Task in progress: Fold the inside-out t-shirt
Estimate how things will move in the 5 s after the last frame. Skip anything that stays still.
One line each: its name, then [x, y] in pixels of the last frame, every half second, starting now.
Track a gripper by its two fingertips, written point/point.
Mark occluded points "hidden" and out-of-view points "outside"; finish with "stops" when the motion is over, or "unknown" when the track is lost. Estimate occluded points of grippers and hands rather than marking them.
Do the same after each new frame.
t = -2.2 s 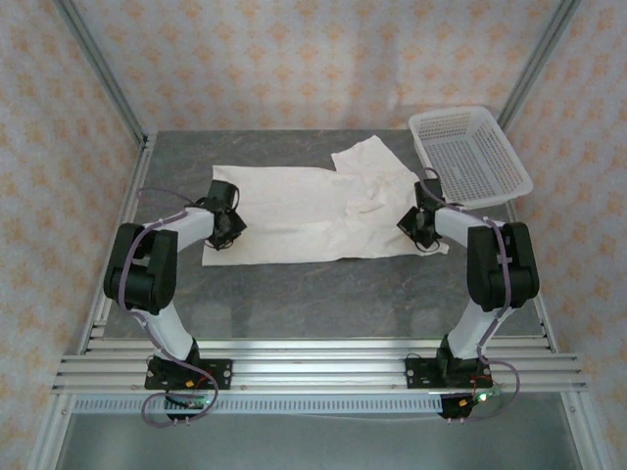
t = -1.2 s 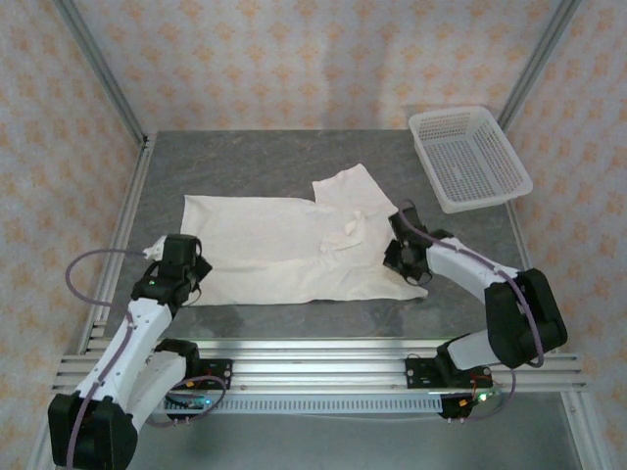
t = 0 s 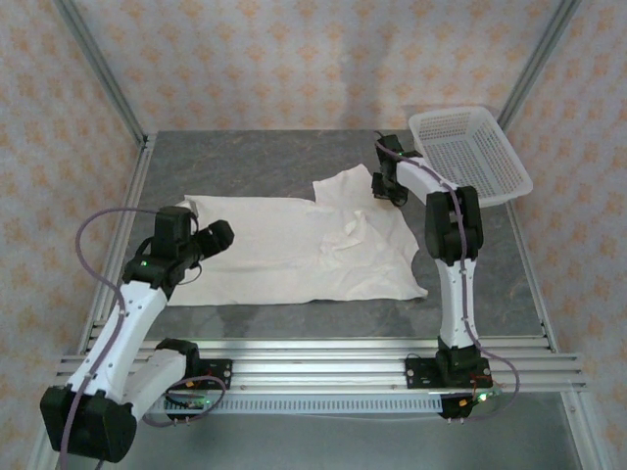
white t-shirt: [304, 247] [303, 247] [302, 247] [302, 246] [300, 242] [298, 238] [297, 245] [298, 252] [300, 261] stops
robot's left gripper: [202, 241]/[226, 230] [195, 216]/[217, 201] [185, 195]/[203, 181] [184, 198]/[194, 188] [178, 190]/[178, 190] [180, 194]/[180, 194] [178, 224]/[178, 224] [172, 237]/[172, 237] [166, 262]/[172, 254] [211, 225]/[226, 218] [229, 245]/[248, 241]
robot's right gripper: [382, 196]/[389, 196] [383, 187]/[383, 187] [381, 184]/[381, 184] [382, 183]/[382, 183] [394, 185]/[394, 185] [395, 185]/[395, 185] [401, 211]/[401, 211] [404, 229]/[404, 229] [403, 253]/[408, 256] [394, 207]/[407, 212] [390, 217]/[395, 218]

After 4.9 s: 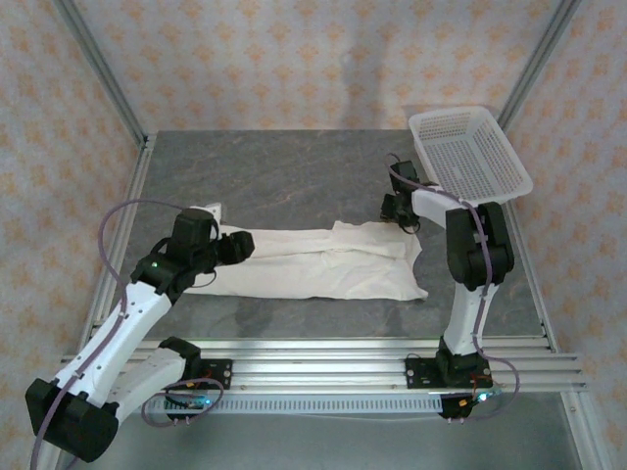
robot's left gripper: [231, 243]/[249, 240] [225, 244]/[244, 240] [230, 246]/[250, 242] [250, 250]/[280, 251] [250, 250]/[280, 251] [252, 248]/[282, 248] [251, 249]/[281, 248] [246, 252]/[277, 250] [246, 256]/[277, 254] stops
robot's right gripper: [388, 215]/[398, 218] [384, 215]/[384, 215] [388, 209]/[401, 213] [390, 224]/[394, 225] [391, 211]/[391, 211] [396, 286]/[397, 287] [362, 245]/[375, 249] [345, 248]/[348, 249] [337, 272]/[340, 272] [340, 235]/[350, 236] [341, 257]/[346, 258]

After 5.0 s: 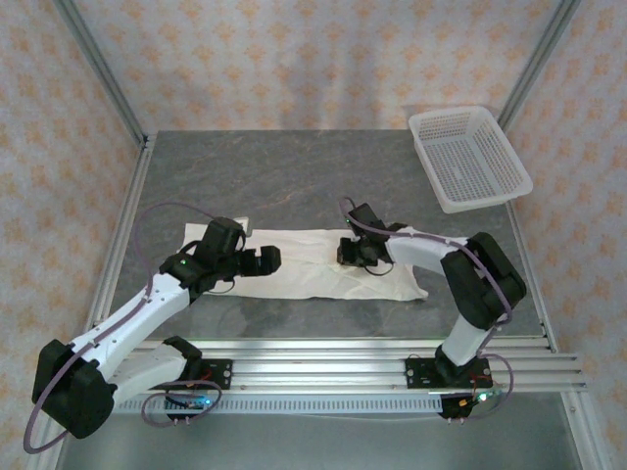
white t-shirt: [300, 263] [301, 264] [301, 264] [300, 258] [293, 254] [288, 251] [288, 249] [284, 238] [283, 234] stops
robot's left gripper: [245, 258]/[276, 257] [245, 259]/[276, 256] [237, 257]/[237, 257] [237, 239]/[237, 239] [269, 181]/[269, 181] [274, 166]/[274, 166] [231, 173]/[231, 173] [247, 150]/[247, 150] [249, 145]/[253, 140] [228, 167]/[238, 157] [225, 250]/[242, 239]
robot's right gripper: [341, 257]/[346, 258] [322, 274]/[327, 275] [375, 258]/[377, 258] [378, 259]/[378, 259] [315, 286]/[316, 287] [311, 263]/[313, 264] [321, 280]/[322, 280] [313, 284]/[313, 284] [304, 274]/[305, 275] [333, 272]/[344, 273] [324, 283]/[337, 285]

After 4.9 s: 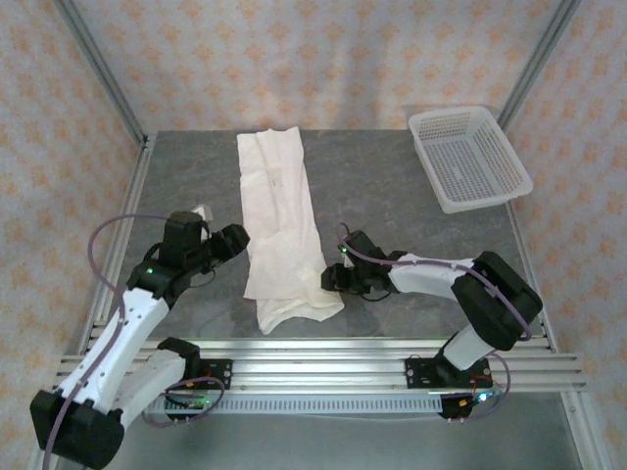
white t-shirt: [283, 232] [283, 232] [282, 232] [282, 232] [281, 232] [282, 233] [282, 233] [281, 222] [280, 204] [279, 186] [279, 178]
robot's left gripper: [228, 245]/[245, 235] [225, 270]/[243, 259] [225, 275]/[242, 264] [233, 291]/[250, 278] [245, 292]/[258, 282] [250, 293]/[261, 283] [262, 284]/[263, 283] [259, 290]/[259, 290] [247, 212]/[247, 212] [245, 167]/[245, 167] [237, 164]/[249, 151]
robot's right gripper: [324, 284]/[338, 285] [328, 284]/[334, 285] [322, 284]/[329, 285] [322, 280]/[322, 280] [321, 280]/[321, 280] [321, 280]/[321, 280] [322, 281]/[322, 281] [332, 294]/[332, 294] [320, 194]/[320, 194] [305, 150]/[305, 150] [310, 138]/[323, 145]

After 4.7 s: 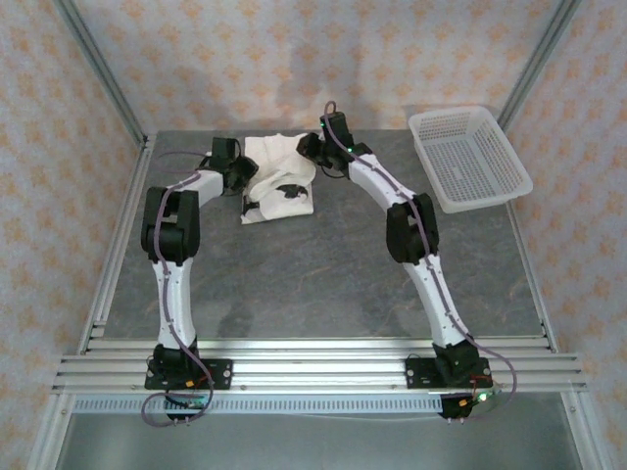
white t-shirt: [278, 178] [279, 178] [279, 177] [283, 184] [300, 221] [315, 250] stops
robot's left gripper: [247, 173]/[252, 167] [223, 164]/[235, 150] [240, 223]/[253, 211] [252, 212]/[252, 212] [273, 271]/[273, 271] [256, 267]/[271, 257] [276, 265]/[291, 257] [292, 258]/[299, 254] [293, 220]/[300, 213] [269, 191]/[277, 178] [265, 200]/[284, 191]
robot's right gripper: [299, 147]/[305, 150] [327, 162]/[340, 169] [300, 206]/[311, 212] [306, 208]/[306, 208] [338, 262]/[338, 262] [367, 248]/[378, 255] [347, 234]/[357, 241] [346, 235]/[349, 237] [338, 202]/[340, 205] [357, 175]/[364, 186] [348, 199]/[364, 207]

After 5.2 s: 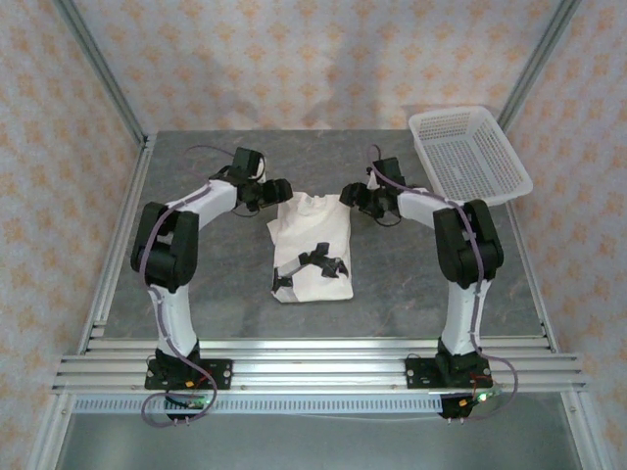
white t-shirt: [312, 247] [312, 247] [312, 248] [311, 207] [318, 206] [324, 239] [331, 236] stops
robot's left gripper: [268, 201]/[288, 194] [279, 202]/[297, 197] [290, 199]/[295, 196] [293, 175]/[294, 175] [279, 161]/[279, 161] [293, 232]/[293, 232] [311, 203]/[311, 202] [306, 208]/[312, 205] [306, 196]/[316, 194] [309, 246]/[319, 243] [305, 201]/[319, 196]
robot's right gripper: [343, 199]/[358, 206] [332, 201]/[344, 206] [330, 205]/[336, 208] [332, 187]/[333, 187] [343, 159]/[344, 159] [352, 235]/[353, 235] [366, 214]/[366, 214] [361, 215]/[371, 219] [353, 205]/[364, 207] [353, 233]/[364, 237] [363, 207]/[377, 214]

